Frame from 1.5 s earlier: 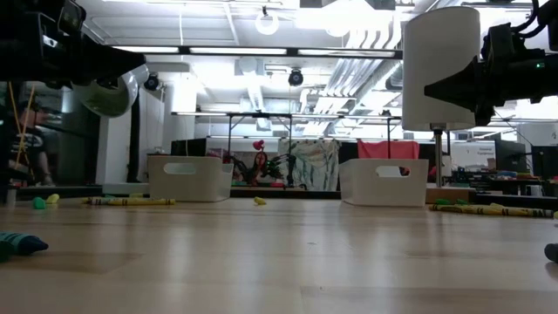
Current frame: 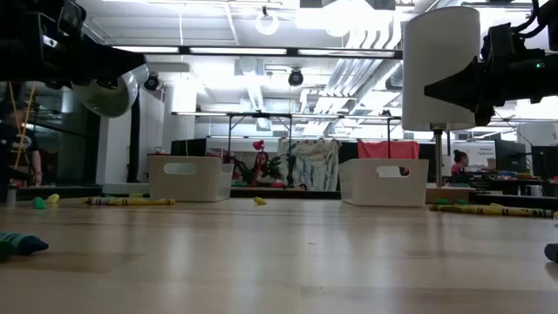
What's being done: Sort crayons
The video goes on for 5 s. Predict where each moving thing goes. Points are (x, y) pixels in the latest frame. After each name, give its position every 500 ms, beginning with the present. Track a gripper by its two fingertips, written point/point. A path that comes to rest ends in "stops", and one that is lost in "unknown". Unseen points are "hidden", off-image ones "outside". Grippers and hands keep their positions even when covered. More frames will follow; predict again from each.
yellow crayon: (467, 209) (467, 209) (467, 209) (467, 209) (468, 210) (469, 210) (469, 210) (449, 197) (386, 117) (311, 52) (248, 102)
robot's right gripper: (424, 92)/(424, 92) (427, 57)/(427, 58) (426, 91)/(429, 102) (449, 174)/(463, 177) (461, 202)/(475, 198) (454, 204)/(467, 201) (464, 218)/(478, 216) (463, 216)/(465, 216) (348, 82)/(348, 82) (323, 37)/(323, 37) (227, 106)/(227, 106)

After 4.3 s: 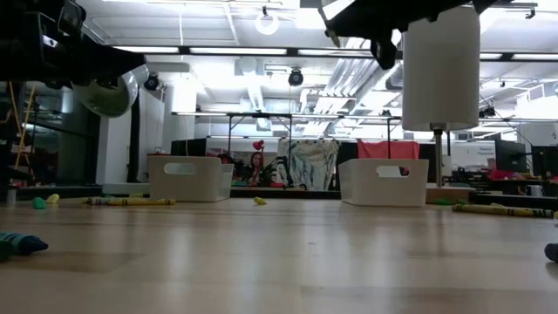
yellow crayon: (329, 26) (284, 92) (194, 118) hidden hidden hidden hidden hidden hidden hidden hidden
robot's right gripper: (327, 30)/(327, 30) (276, 98)/(276, 98) (194, 118)/(194, 118) (195, 142)/(202, 147) (228, 108)/(236, 120) (369, 101)/(379, 119) (401, 95)/(409, 116) (401, 90)/(410, 113) (398, 87)/(408, 111) stops

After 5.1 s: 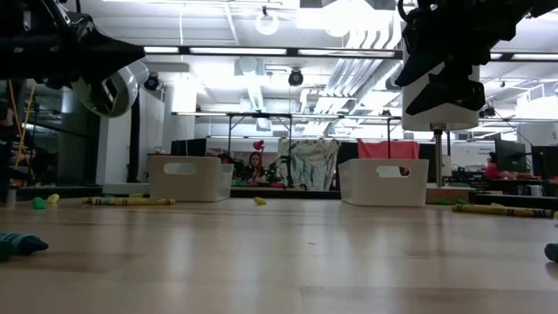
yellow crayon: (143, 201) (143, 201) (143, 201) (143, 201) (143, 201) (143, 201) (143, 201) (140, 203) (183, 96) (219, 20) (226, 59)
robot's left gripper: (146, 55)/(146, 55) (146, 55)/(146, 55) (146, 54)/(146, 54) (161, 34)/(161, 34) (116, 131)/(115, 130) (146, 186)/(154, 186) (148, 192)/(156, 196) (145, 203)/(151, 206) (165, 178)/(165, 178) (216, 12)/(216, 12) (237, 71)/(237, 71)
robot's right gripper: (398, 87)/(408, 111) (398, 87)/(408, 111) (409, 94)/(411, 104) (408, 101)/(408, 102) (408, 100)/(408, 102) (408, 101)/(408, 102) (408, 101)/(408, 102) (408, 101)/(408, 102) (407, 100)/(408, 102) (378, 60)/(378, 62) (371, 52)/(371, 54)

